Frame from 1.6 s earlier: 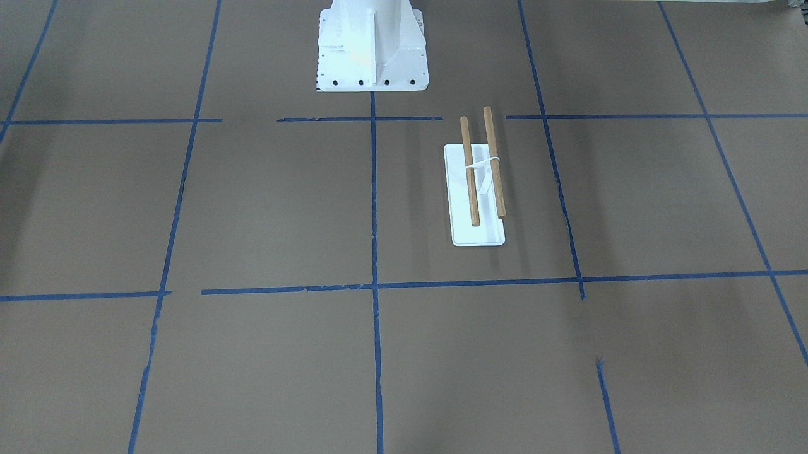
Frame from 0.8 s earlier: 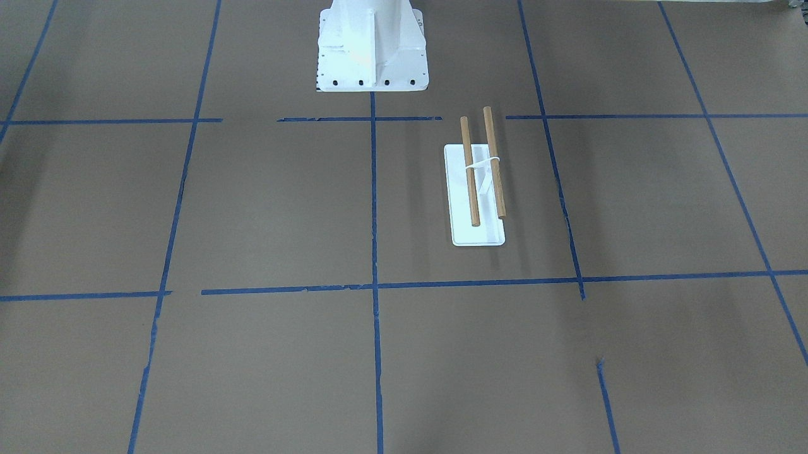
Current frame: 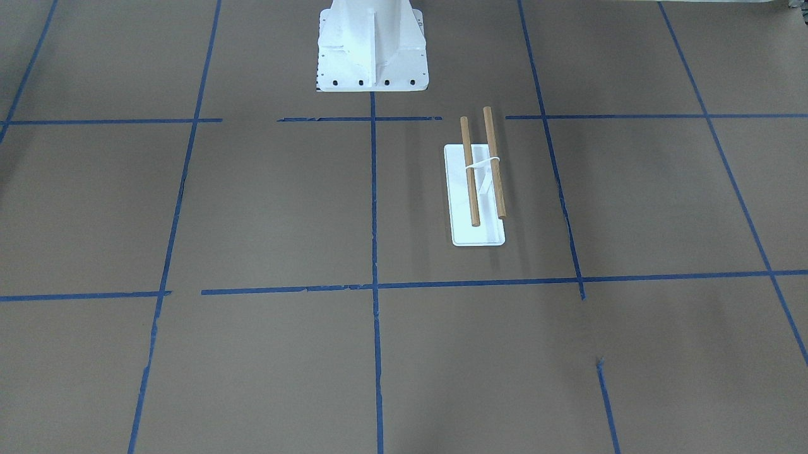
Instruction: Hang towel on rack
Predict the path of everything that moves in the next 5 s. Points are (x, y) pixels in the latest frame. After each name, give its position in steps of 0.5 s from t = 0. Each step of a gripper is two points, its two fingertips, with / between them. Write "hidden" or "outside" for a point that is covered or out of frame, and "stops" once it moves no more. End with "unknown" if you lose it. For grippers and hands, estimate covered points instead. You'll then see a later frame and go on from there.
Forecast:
purple towel: hidden hidden hidden hidden hidden hidden hidden (226, 294) (311, 230) (352, 196) (356, 187)
robot's left gripper: outside outside outside outside outside outside (781, 239)/(727, 223) (661, 252)/(623, 240) (537, 236)/(503, 221) (448, 203)/(410, 181) (417, 197)/(378, 175)
robot's right gripper: outside outside outside outside outside outside (128, 320)/(121, 323) (234, 267)/(227, 270) (315, 204)/(309, 206) (351, 173)/(346, 175) (359, 159)/(354, 161)

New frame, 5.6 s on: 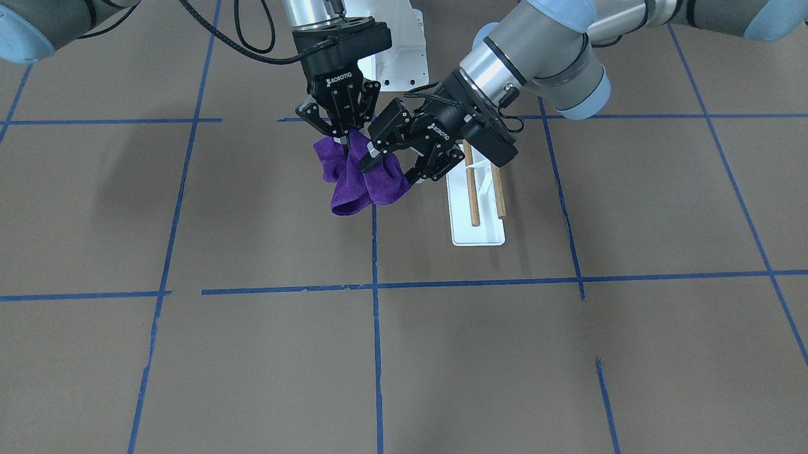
purple towel: (361, 175) (358, 175) (357, 177) (371, 193) (382, 206) (379, 201) (383, 193) (397, 181) (416, 168) (435, 155) (465, 155)
robot's left gripper: (397, 189)/(363, 169) (383, 181)/(361, 168) (371, 170)/(370, 169) (373, 170)/(371, 169) (375, 172)/(373, 171) (378, 171)/(377, 170) (383, 164)/(382, 163) (380, 138)/(379, 138) (402, 120)/(400, 120) (440, 116)/(438, 116) (490, 124)/(488, 124)
robot's right gripper: (358, 154)/(353, 157) (356, 154)/(351, 157) (355, 155)/(350, 157) (355, 153)/(349, 156) (365, 139)/(330, 155) (332, 112)/(285, 131) (249, 103)/(197, 123) (98, 121)/(29, 143) outside outside outside

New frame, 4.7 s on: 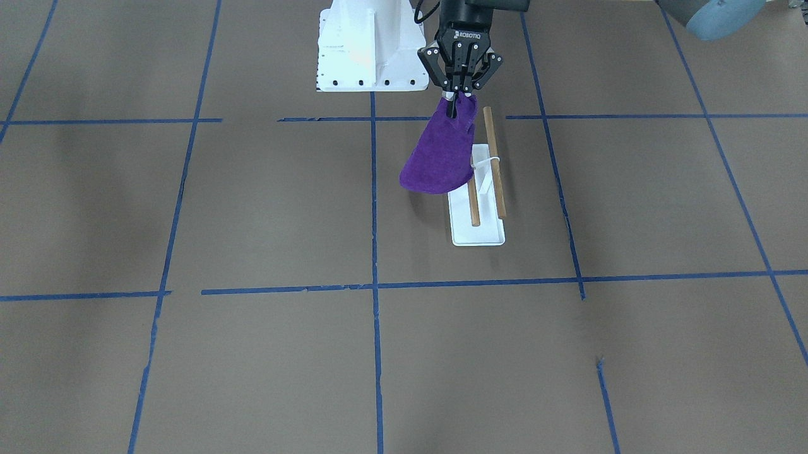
purple towel: (441, 151) (477, 157) (488, 162) (484, 166) (480, 171) stops
robot's left gripper: (455, 118)/(453, 118) (507, 129)/(505, 129) (550, 145)/(548, 146) (552, 156)/(534, 160) (582, 144)/(531, 153) (671, 148)/(607, 151) (791, 168)/(720, 163) outside outside outside outside

